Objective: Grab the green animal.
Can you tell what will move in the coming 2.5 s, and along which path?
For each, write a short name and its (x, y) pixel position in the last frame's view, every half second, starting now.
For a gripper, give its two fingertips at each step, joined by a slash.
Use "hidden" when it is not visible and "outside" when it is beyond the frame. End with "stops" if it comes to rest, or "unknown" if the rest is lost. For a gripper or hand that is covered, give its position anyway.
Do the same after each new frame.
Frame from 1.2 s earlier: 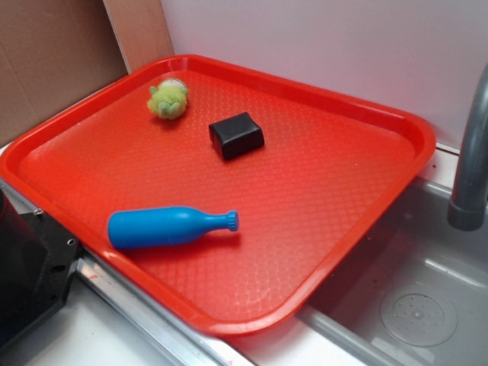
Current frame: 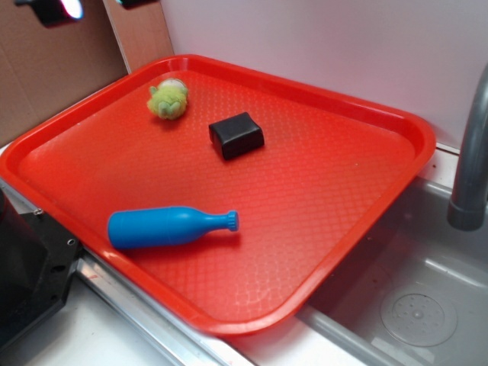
green plush animal: (169, 99) (168, 100) (167, 100) (159, 86) (145, 61) (101, 43)
robot's right gripper: (76, 26)/(138, 10) (134, 69)/(188, 55) (141, 104)/(189, 95) (152, 115)/(183, 108) (142, 78)/(176, 74) (100, 62)/(135, 61)

